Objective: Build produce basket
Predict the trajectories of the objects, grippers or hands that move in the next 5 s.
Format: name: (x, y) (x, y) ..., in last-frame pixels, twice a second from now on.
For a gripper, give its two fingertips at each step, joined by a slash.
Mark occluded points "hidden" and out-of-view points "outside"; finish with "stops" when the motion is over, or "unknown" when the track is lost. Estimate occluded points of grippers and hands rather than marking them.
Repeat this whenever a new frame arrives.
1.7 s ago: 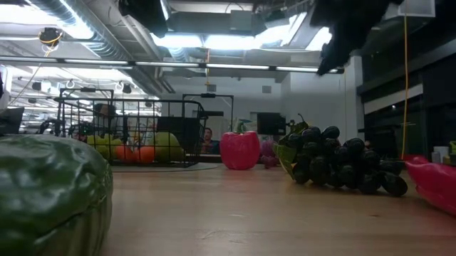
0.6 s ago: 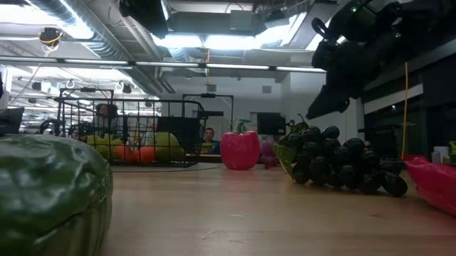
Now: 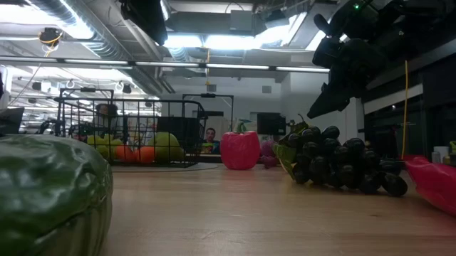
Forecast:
yellow pear: (295, 151) (295, 151) (294, 151) (293, 151) (293, 151) (293, 151) (298, 151) (304, 150) (309, 150) stops
robot's left gripper: (165, 43)/(168, 40) (165, 43)/(168, 40) (165, 43)/(168, 40) (165, 43)/(168, 40) (212, 27)/(217, 21) (277, 73)/(283, 68) (288, 110)/(295, 107) (296, 120)/(303, 117) (304, 117)/(311, 113) (308, 109)/(315, 104) (309, 108)/(316, 104)
robot's right gripper: (308, 115)/(306, 120) (308, 115)/(306, 120) (304, 122)/(304, 125) (303, 127)/(303, 131) (322, 135)/(323, 138) (346, 119)/(347, 124) (348, 120)/(348, 124) (352, 122)/(352, 127) stops

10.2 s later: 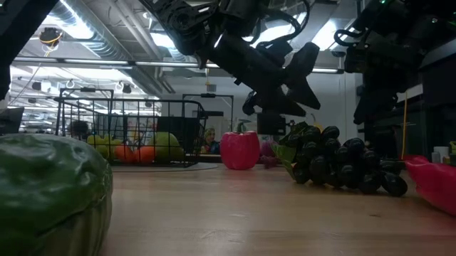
yellow pear: (313, 149) (312, 149) (312, 149) (294, 129) (253, 79) (161, 107) (121, 128) (116, 132) stops
robot's left gripper: (303, 111)/(316, 104) (298, 122)/(312, 116) (298, 122)/(312, 116) (309, 116)/(310, 116) (273, 46)/(273, 46) (176, 57)/(179, 57) (185, 69)/(197, 67) (241, 101)/(251, 99) (237, 117)/(250, 117) (231, 121)/(245, 121) (233, 130)/(246, 131)
robot's right gripper: (353, 122)/(353, 127) (353, 122)/(353, 127) (356, 125)/(356, 129) (360, 127)/(360, 132) stops

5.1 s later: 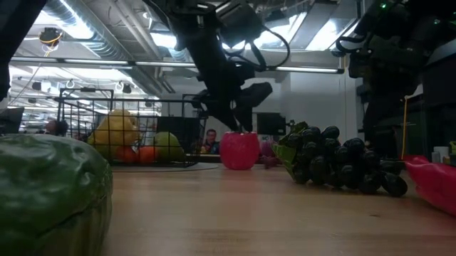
red bell pepper: (239, 149) (234, 146) (242, 105) (224, 41) (162, 53) (140, 121) (135, 136) stops
robot's left gripper: (236, 130)/(248, 131) (240, 126)/(242, 127) (250, 81)/(250, 81) (225, 17)/(225, 17) (171, 34)/(171, 34) (141, 53)/(145, 54) (139, 57)/(148, 57) (139, 49)/(145, 44) (105, 24)/(109, 11) (78, 55)/(76, 47) (109, 96)/(110, 92)
robot's right gripper: (362, 129)/(362, 133) (362, 129)/(363, 133) (364, 130)/(364, 134) (364, 129)/(364, 134) (363, 129)/(363, 134) (363, 129)/(363, 134) (363, 129)/(363, 134) (363, 129)/(363, 133) (356, 125)/(356, 129) (353, 123)/(353, 127) (340, 110)/(340, 116)

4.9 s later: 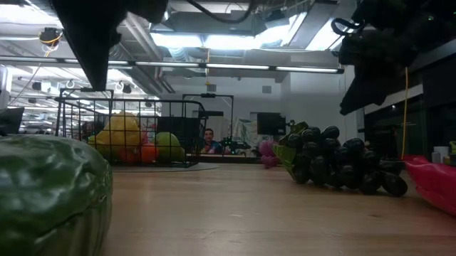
robot's left gripper: (104, 90)/(105, 84) (114, 114)/(118, 112) (118, 113)/(123, 111) (127, 111)/(129, 111) (129, 111)/(131, 110) (133, 111)/(137, 109) (141, 110)/(146, 109) (147, 111)/(152, 111) stops
robot's right gripper: (338, 111)/(339, 117) (354, 103)/(351, 112) outside/(407, 11) (452, 11)/(440, 36) outside outside outside outside outside outside outside

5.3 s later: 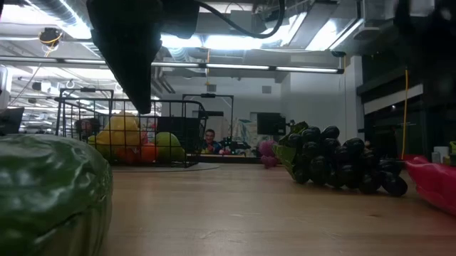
long purple eggplant: hidden (358, 38) (247, 36) (182, 63) (179, 96) (175, 129) (175, 136) stops
robot's left gripper: (147, 112)/(148, 112) (137, 112)/(137, 115) (105, 72)/(99, 75) (110, 39)/(109, 38) (111, 60)/(111, 56) (110, 64)/(112, 60) stops
robot's right gripper: outside (324, 43)/(324, 43) (223, 21)/(224, 22) (169, 41)/(170, 42) (162, 49)/(164, 53) (161, 39)/(165, 47) (215, 54)/(219, 61) (260, 63)/(262, 69) (282, 46)/(283, 52) (310, 76)/(315, 82) (314, 116)/(321, 126)

